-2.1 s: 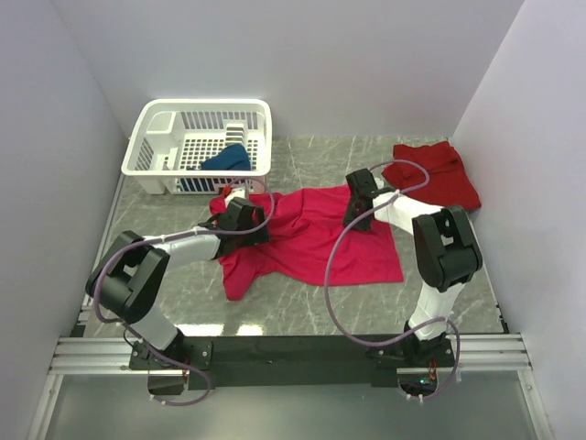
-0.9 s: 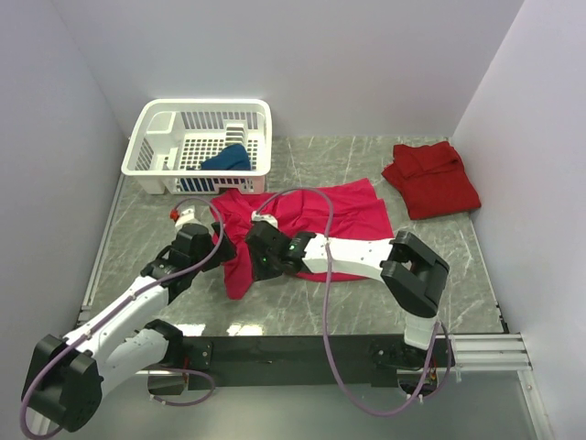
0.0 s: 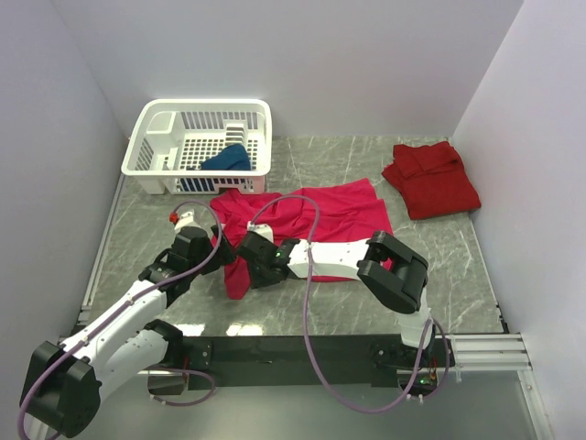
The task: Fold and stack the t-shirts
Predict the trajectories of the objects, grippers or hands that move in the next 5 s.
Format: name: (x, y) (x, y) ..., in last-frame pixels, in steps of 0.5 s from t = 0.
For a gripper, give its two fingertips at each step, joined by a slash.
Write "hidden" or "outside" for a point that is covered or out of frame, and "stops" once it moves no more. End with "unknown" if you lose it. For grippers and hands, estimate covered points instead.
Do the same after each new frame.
bright pink t-shirt: (306, 235) (306, 235) (306, 235) (303, 238) (300, 242) (299, 244) stops
robot's left gripper: (209, 261)/(235, 250) (209, 262)/(235, 251) (209, 262)/(235, 251) (210, 263)/(236, 253) (215, 271)/(241, 261) (212, 272)/(238, 261) stops
robot's right gripper: (253, 284)/(262, 282) (244, 279)/(255, 277) (252, 274)/(252, 274) (265, 285)/(265, 285) (275, 308)/(275, 308) (295, 312)/(299, 311) (276, 305)/(286, 303) (282, 307)/(292, 305) (280, 309)/(287, 307) (282, 315)/(282, 315) (295, 319)/(299, 318)

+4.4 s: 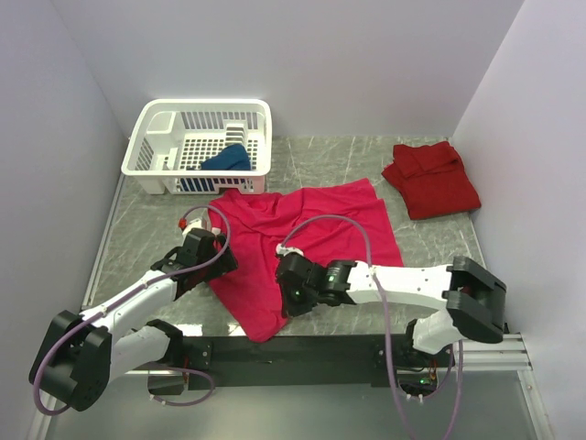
bright pink t-shirt: (298, 247) (297, 248) (297, 249) (297, 249) (297, 251) (296, 257) (296, 261) (296, 261) (296, 262) (295, 266) (291, 277)
robot's left gripper: (209, 273)/(236, 262) (209, 270)/(236, 260) (213, 246)/(239, 235) (243, 241)/(269, 233) (242, 247)/(266, 239) (232, 252)/(255, 242) (223, 263)/(247, 253) (237, 243)/(262, 235) (238, 255)/(262, 247) (235, 265)/(259, 257) (229, 279)/(253, 270)
robot's right gripper: (284, 314)/(284, 314) (293, 320)/(294, 320) (311, 270)/(321, 270) (347, 244)/(357, 247) (343, 266)/(351, 268) (346, 293)/(355, 295) (360, 303)/(370, 305) (342, 238)/(351, 241) (342, 252)/(351, 254) (341, 266)/(350, 268) (345, 295)/(354, 298)

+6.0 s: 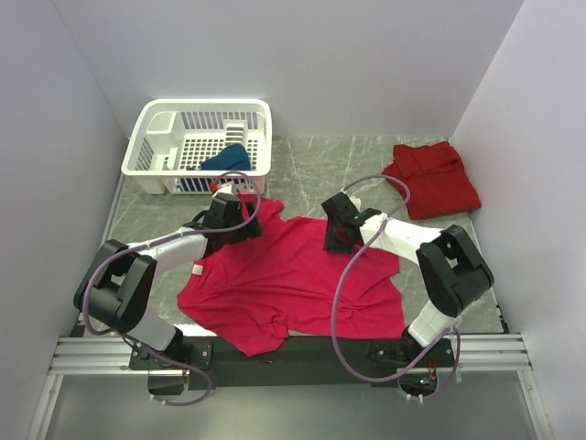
white plastic basket: (199, 146) (199, 146) (199, 146) (199, 146) (199, 146) (196, 146) (173, 147) (161, 147) stops
blue t-shirt: (220, 167) (220, 167) (220, 167) (220, 167) (220, 167) (217, 167) (194, 169) (184, 169) stops
robot's left gripper: (235, 236)/(261, 229) (235, 249)/(259, 241) (234, 261)/(259, 253) (236, 248)/(262, 241) (281, 175)/(307, 172) (300, 159)/(325, 159) (264, 159)/(288, 155) (253, 153)/(278, 149) (276, 185)/(304, 185) (252, 230)/(281, 230) (260, 227)/(287, 227)
robot's right gripper: (328, 249)/(337, 251) (331, 258)/(340, 260) (334, 263)/(343, 265) (336, 256)/(345, 258) (336, 234)/(345, 236) (343, 242)/(353, 244) (347, 246)/(356, 249) (349, 251)/(359, 253) (352, 255)/(362, 258) (355, 246)/(365, 249) (352, 238)/(361, 241)

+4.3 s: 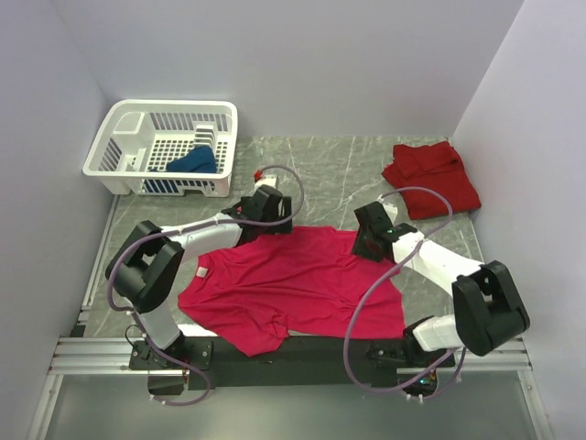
bright pink t-shirt: (289, 282) (291, 280) (294, 273) (301, 257) (304, 251) (304, 251) (306, 249) (310, 243) stops
robot's left gripper: (260, 224)/(288, 224) (252, 236)/(280, 236) (269, 211)/(296, 210) (274, 181)/(298, 178) (278, 177)/(303, 176) (279, 203)/(305, 204) (282, 206)/(308, 207) (296, 194)/(321, 196) (263, 206)/(292, 205) (223, 276)/(252, 266) (227, 293)/(253, 280)
robot's right gripper: (356, 252)/(365, 255) (354, 238)/(363, 241) (355, 229)/(363, 233) (357, 202)/(365, 205) (363, 193)/(372, 196) (364, 216)/(373, 219) (364, 226)/(372, 228) (371, 216)/(378, 218) (369, 207)/(376, 210) (364, 226)/(372, 229) (365, 232)/(374, 234)

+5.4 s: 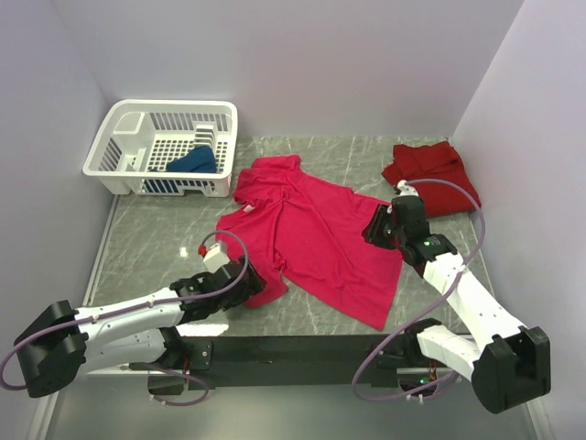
robot's left gripper: (241, 295)/(264, 282) (245, 296)/(245, 296) (232, 261)/(232, 261) (219, 249)/(219, 249) (221, 247)/(221, 247) (223, 246)/(223, 246) (224, 246)/(224, 246) (226, 247)/(226, 247) (228, 249)/(228, 249) (227, 248)/(227, 248) (226, 258)/(226, 258)
robot's right gripper: (363, 233)/(371, 235) (355, 248)/(364, 249) (360, 276)/(369, 277) (365, 303)/(374, 305) (366, 319)/(377, 322) (359, 326)/(371, 330) (358, 316)/(379, 328) (361, 314)/(380, 328) (371, 321)/(371, 321) (367, 321)/(367, 321) (367, 330)/(367, 330)

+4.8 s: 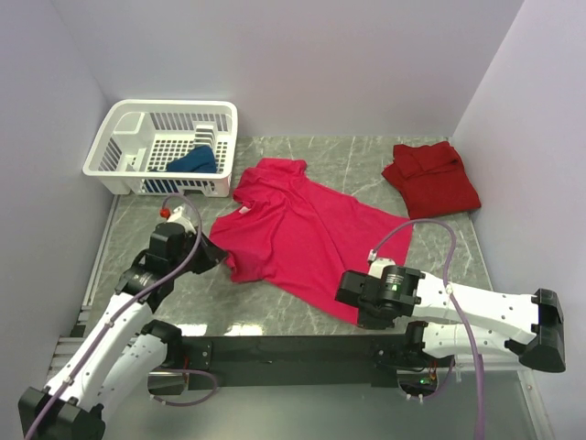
robot's left gripper: (227, 254)/(227, 254) (225, 266)/(225, 266) (232, 252)/(232, 252) (239, 225)/(239, 225) (249, 207)/(249, 207) (254, 193)/(254, 193) (243, 191)/(268, 188) (211, 232)/(239, 226) (211, 239)/(233, 234) (218, 228)/(218, 228) (208, 218)/(208, 218)
robot's right gripper: (367, 326)/(367, 326) (368, 335)/(368, 335) (369, 318)/(369, 318) (374, 298)/(374, 298) (391, 301)/(391, 301) (389, 296)/(389, 296) (372, 284)/(393, 289) (365, 285)/(389, 291) (367, 293)/(390, 299) (373, 302)/(394, 307) (371, 309)/(388, 313)

